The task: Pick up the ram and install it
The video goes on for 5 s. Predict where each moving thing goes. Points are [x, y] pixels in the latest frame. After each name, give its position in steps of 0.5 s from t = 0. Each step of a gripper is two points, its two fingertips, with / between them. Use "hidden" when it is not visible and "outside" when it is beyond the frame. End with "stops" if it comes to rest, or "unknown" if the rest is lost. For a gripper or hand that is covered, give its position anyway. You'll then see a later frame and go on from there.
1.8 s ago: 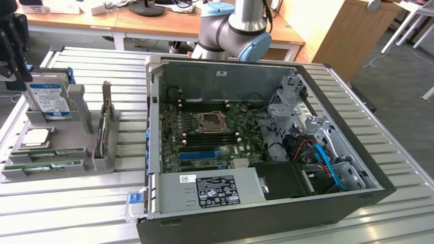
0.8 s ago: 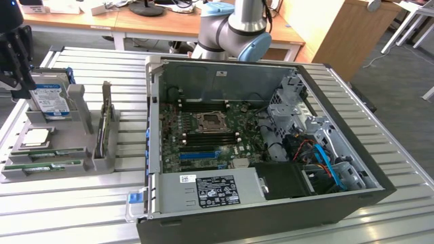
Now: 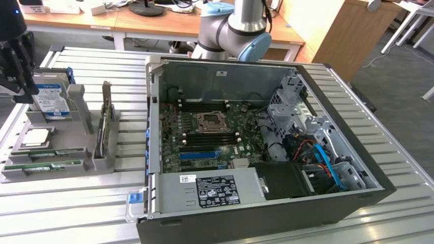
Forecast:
black robot gripper: [28, 103]/[34, 94] [30, 106]/[35, 97] [31, 109]/[37, 99] [33, 112]/[39, 102] [35, 115]/[40, 105] [37, 117]/[41, 108] [39, 120]/[43, 110] [40, 122]/[44, 112] [41, 124]/[45, 115] [42, 127]/[46, 118] [44, 129]/[47, 120]

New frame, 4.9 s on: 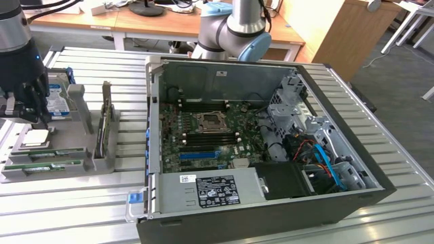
black robot gripper: [43, 129]/[47, 120] [44, 130]/[48, 121] [45, 131]/[48, 121] [44, 132]/[48, 122] [43, 133]/[47, 124] [42, 135]/[46, 125] [41, 137]/[45, 127] [40, 138]/[44, 129] [39, 140]/[43, 131] [38, 143]/[42, 133] [37, 145]/[41, 135]

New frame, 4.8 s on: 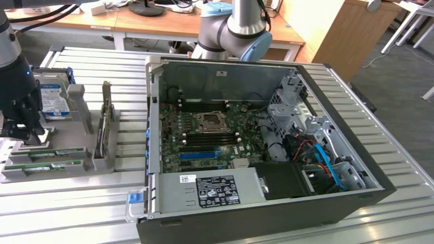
black robot gripper: [37, 144]/[41, 134] [37, 146]/[42, 136] [38, 147]/[43, 137] [39, 148]/[43, 139] [40, 149]/[44, 140] [40, 150]/[45, 140] [41, 151]/[45, 141] stops

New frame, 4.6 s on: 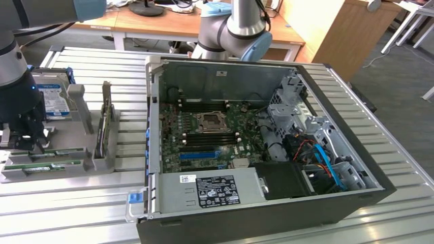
black robot gripper: [41, 152]/[45, 142] [42, 154]/[46, 144] [43, 156]/[47, 146] [44, 157]/[48, 148] [45, 159]/[49, 149] [45, 160]/[50, 151] [46, 161]/[51, 152] [47, 163]/[51, 154] [48, 165]/[52, 155] stops

